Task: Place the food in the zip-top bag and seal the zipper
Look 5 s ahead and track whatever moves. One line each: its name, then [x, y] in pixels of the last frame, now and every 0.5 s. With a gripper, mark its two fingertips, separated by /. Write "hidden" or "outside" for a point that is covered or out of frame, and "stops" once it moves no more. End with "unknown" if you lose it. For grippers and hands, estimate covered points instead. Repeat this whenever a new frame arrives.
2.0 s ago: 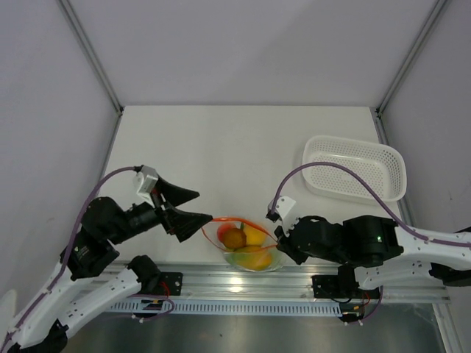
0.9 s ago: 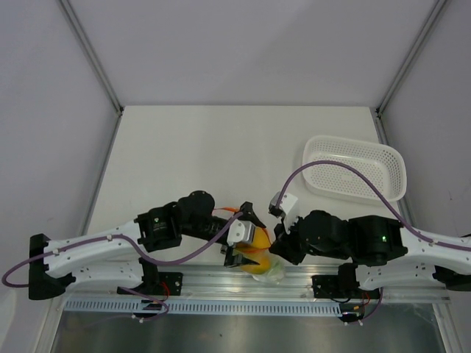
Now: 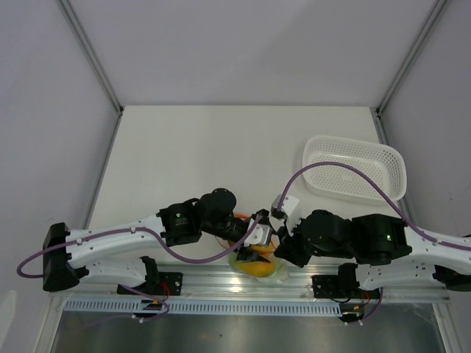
clear zip-top bag of food with orange zipper: [252, 252] [251, 253] [250, 255] [246, 256] [242, 256] stops
robot's left gripper: [278, 236]/[271, 262] [273, 248]/[273, 248] [268, 249]/[268, 249] [261, 246]/[261, 246] [258, 248]/[258, 248] [258, 248]/[258, 248] [255, 243]/[258, 252] [259, 230]/[264, 250] [267, 231]/[269, 241] [268, 236]/[269, 241] [269, 237]/[269, 237]
robot's right gripper: [276, 251]/[276, 251] [274, 251]/[282, 240] [279, 249]/[297, 229] [268, 250]/[274, 240] [261, 249]/[265, 240] [264, 247]/[265, 245] [260, 246]/[260, 246] [260, 245]/[260, 245] stops

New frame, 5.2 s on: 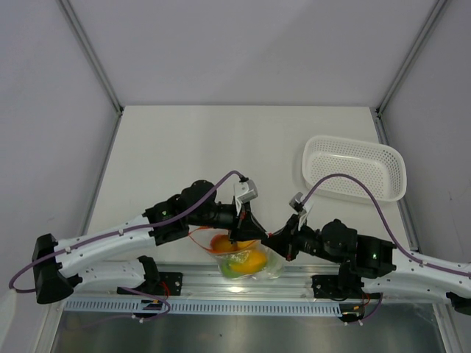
robot's left gripper: [267, 236]/[267, 236] [260, 235]/[260, 235] [258, 240]/[258, 240] [259, 242]/[259, 242] [260, 242]/[260, 242] [260, 238]/[260, 238] [258, 231]/[258, 231] [248, 225]/[256, 239] [247, 235]/[247, 235] [246, 235]/[246, 235] [244, 233]/[248, 240]
robot's right gripper: [261, 240]/[261, 240] [263, 235]/[263, 235] [260, 250]/[263, 245] [257, 247]/[257, 246] [257, 247]/[257, 247] [257, 241]/[257, 241] [259, 227]/[259, 227] [259, 230]/[259, 230] [258, 236]/[260, 234] [250, 242]/[252, 238] [250, 234]/[250, 234]

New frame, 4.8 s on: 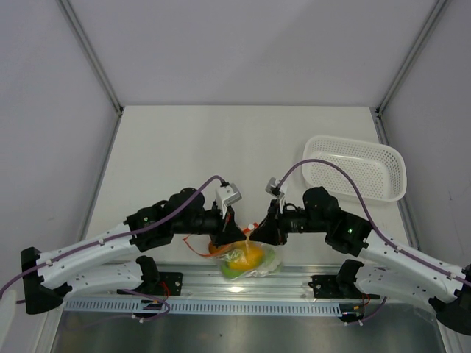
robot's left gripper: [246, 237]/[246, 237] [242, 224]/[251, 241] [250, 224]/[254, 231] [252, 229]/[252, 229] [246, 220]/[254, 235] [252, 226]/[254, 230] [254, 229]/[254, 229] [251, 230]/[251, 230] [244, 235]/[244, 235] stops

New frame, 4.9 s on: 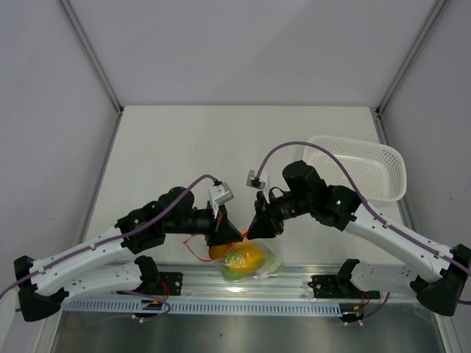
clear zip-top bag of food with orange zipper: [238, 254] [238, 254] [237, 252] [222, 257] [213, 261] [216, 262] [216, 263] [216, 262] [217, 249] [225, 239] [231, 236]
robot's left gripper: [242, 237]/[242, 237] [242, 238]/[242, 238] [239, 232]/[239, 232] [220, 237]/[220, 237] [220, 244]/[220, 244] [225, 245]/[225, 245] [224, 245]/[224, 245] [224, 244]/[224, 244] [219, 233]/[219, 233] [209, 234]/[209, 234] [196, 239]/[196, 239]
robot's right gripper: [247, 236]/[248, 233] [245, 237]/[245, 237] [248, 224]/[248, 224] [269, 205]/[269, 205] [243, 231]/[248, 216] [230, 238]/[230, 222] [230, 252]/[229, 244] [230, 242]/[230, 242] [235, 225]/[235, 225] [251, 214]/[251, 214] [256, 213]/[256, 213]

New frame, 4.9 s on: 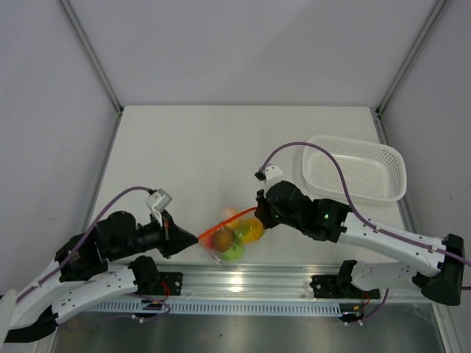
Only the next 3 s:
clear zip-top bag of food with orange zipper: [231, 236] [232, 233] [225, 207] [226, 181] [228, 173] [230, 175] [232, 177]
robot's left gripper: [198, 238]/[198, 238] [181, 230]/[196, 241] [164, 212]/[183, 224] [174, 220]/[191, 235] [179, 223]/[195, 239] [185, 224]/[201, 238] [196, 229]/[213, 238]
robot's right gripper: [256, 212]/[256, 212] [255, 212]/[255, 212] [243, 186]/[243, 186] [242, 158]/[242, 158] [240, 148]/[252, 149] [255, 165]/[281, 159] [283, 218]/[311, 215]

